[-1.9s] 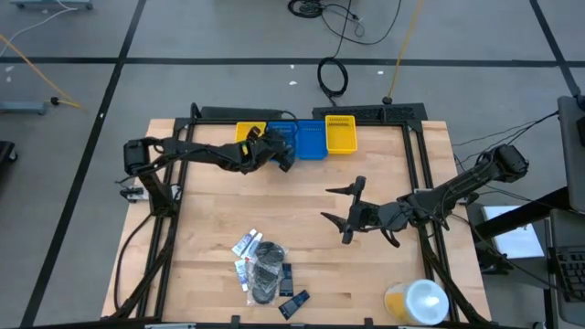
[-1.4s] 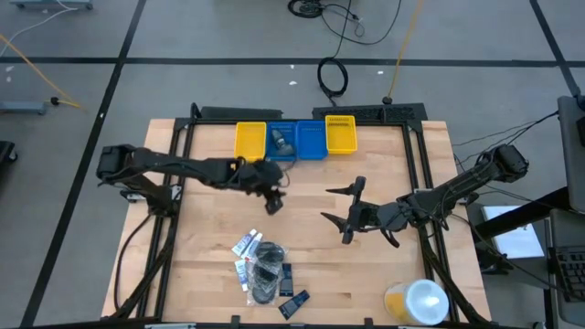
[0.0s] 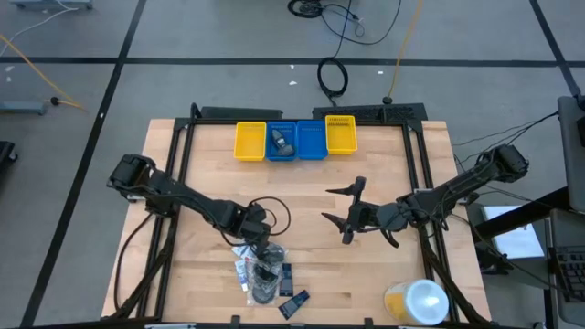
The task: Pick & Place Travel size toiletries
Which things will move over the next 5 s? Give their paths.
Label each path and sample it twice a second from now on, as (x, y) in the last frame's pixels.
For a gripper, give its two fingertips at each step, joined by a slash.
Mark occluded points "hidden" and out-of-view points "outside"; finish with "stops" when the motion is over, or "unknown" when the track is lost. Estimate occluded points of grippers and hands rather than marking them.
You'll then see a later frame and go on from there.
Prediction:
white toothpaste tube: (244, 242) (243, 243) (242, 243) (245, 234) (259, 217) (278, 198) (298, 178) (305, 172) (308, 169) stops
robot's left gripper: (250, 227)/(255, 233) (248, 230)/(253, 236) (250, 231)/(252, 233) (253, 226)/(255, 228) (283, 202)/(284, 205) (299, 176)/(301, 179) (305, 166)/(307, 169) (303, 159)/(305, 162) (311, 159)/(313, 162) stops
robot's right gripper: (322, 212)/(327, 191) (322, 212)/(327, 191) (322, 212)/(327, 191) (322, 212)/(327, 191) (318, 221)/(320, 199) (313, 211)/(318, 190) (305, 193)/(311, 177) (304, 184)/(311, 169) (303, 183)/(311, 168) (306, 178)/(309, 172) (308, 175)/(308, 175)

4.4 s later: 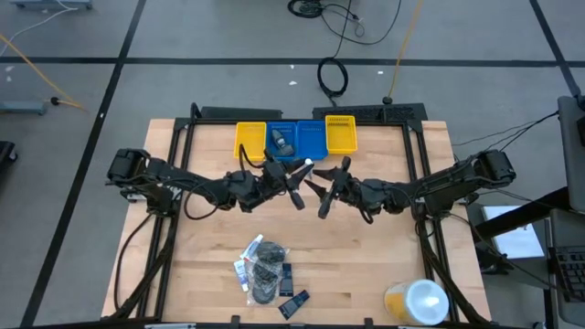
white toothpaste tube: (309, 169) (309, 169) (308, 165) (315, 148) (325, 128) (338, 121) (339, 127) (338, 134) (337, 138) stops
robot's left gripper: (311, 160)/(313, 163) (311, 160)/(313, 163) (304, 152)/(310, 160) (290, 160)/(300, 170) (283, 173)/(292, 183) (282, 172)/(291, 181) (283, 172)/(292, 181) (283, 173)/(292, 182) (282, 190)/(289, 200) (270, 210)/(276, 218) (259, 228)/(266, 235)
robot's right gripper: (305, 179)/(309, 171) (307, 175)/(307, 175) (310, 170)/(310, 170) (318, 156)/(318, 156) (332, 136)/(332, 136) (344, 129)/(344, 129) (343, 134)/(343, 133) (342, 135)/(345, 133) (321, 149)/(324, 145) (313, 167)/(315, 161) (310, 176)/(312, 170)

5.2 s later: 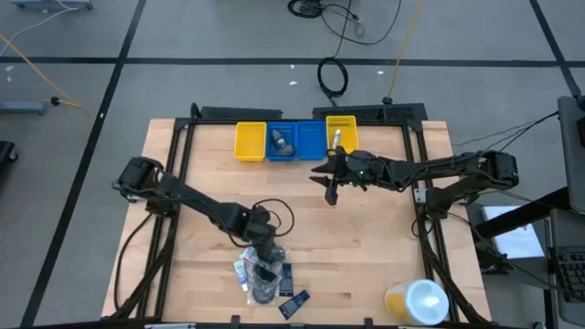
white toothpaste tube: (251, 247) (250, 248) (248, 248) (248, 245) (257, 226) (273, 195) (289, 167) (299, 161) stops
robot's left gripper: (255, 232)/(262, 239) (255, 232)/(261, 239) (256, 233)/(261, 238) (259, 233)/(261, 235) (269, 207)/(271, 208) (289, 175)/(291, 177) (293, 156)/(294, 158) (303, 151)/(305, 153) stops

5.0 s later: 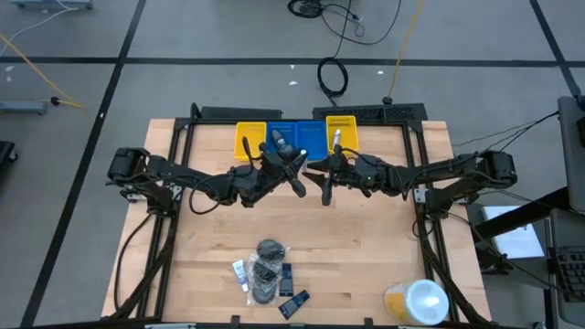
white toothpaste tube: (303, 161) (303, 161) (303, 161) (300, 159) (309, 141) (329, 127) (340, 122) (345, 129) (348, 134) hidden hidden
robot's left gripper: (306, 149)/(308, 151) (306, 150)/(308, 152) (305, 150)/(307, 152) (293, 143)/(299, 148) (278, 149)/(285, 154) (279, 164)/(286, 169) (285, 170)/(290, 176) (285, 171)/(290, 176) (285, 173)/(291, 179) (288, 212)/(289, 219) (262, 231)/(262, 238)
robot's right gripper: (302, 172)/(304, 166) (299, 173)/(300, 169) (299, 171)/(299, 171) (301, 166)/(301, 166) (313, 148)/(313, 148) (334, 135)/(334, 135) (345, 131)/(345, 131) (347, 130)/(349, 129) (345, 131)/(349, 129) (335, 144)/(337, 141) (329, 151)/(331, 147)

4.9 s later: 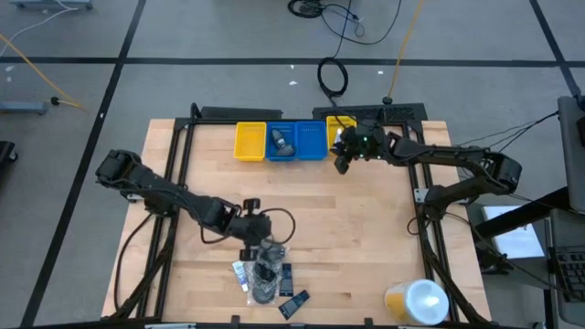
plastic-wrapped black disc: (271, 251) (271, 251) (271, 251) (274, 241) (275, 236) (276, 233) (278, 229) (281, 222) (279, 218) (287, 208) (295, 207)
plastic-wrapped black disc: (267, 271) (267, 271) (267, 271) (272, 262) (273, 258) (273, 256) stops
robot's left gripper: (266, 229)/(266, 236) (257, 245)/(257, 252) (260, 255)/(259, 267) (262, 246)/(262, 260) (266, 236)/(267, 250) (262, 228)/(263, 242) (269, 228)/(268, 241) (269, 230)/(269, 231) (271, 225)/(271, 225) (279, 214)/(279, 214) (285, 214)/(285, 214)
robot's right gripper: (330, 150)/(332, 146) (326, 152)/(328, 148) (325, 152)/(328, 148) (325, 151)/(328, 147) (325, 152)/(328, 148) (325, 152)/(328, 148) (325, 152)/(328, 148) (326, 154)/(328, 150) (325, 155)/(327, 151) (317, 175)/(318, 170) (312, 196)/(311, 188)

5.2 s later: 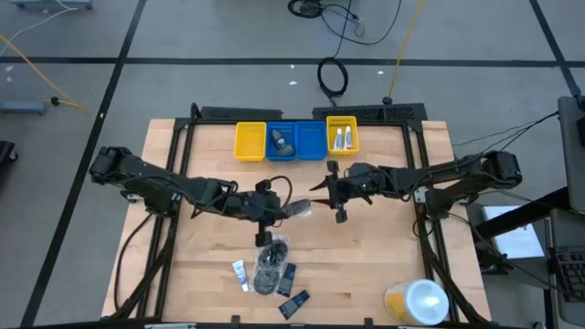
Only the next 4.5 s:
plastic-wrapped black disc: (297, 208) (299, 209) (300, 209) (291, 213) (282, 216) stops
robot's left gripper: (288, 217)/(288, 217) (290, 213)/(290, 213) (297, 209)/(297, 209) (299, 208)/(299, 208) (280, 211)/(280, 211) (266, 203)/(270, 211) (263, 200)/(268, 208) (262, 205)/(267, 211) (265, 205)/(270, 212) (264, 209)/(268, 215)
robot's right gripper: (311, 200)/(310, 191) (311, 207)/(309, 196) (310, 212)/(307, 201) (309, 212)/(307, 202) (312, 215)/(310, 207) (311, 216)/(309, 207) (312, 222)/(310, 213) stops

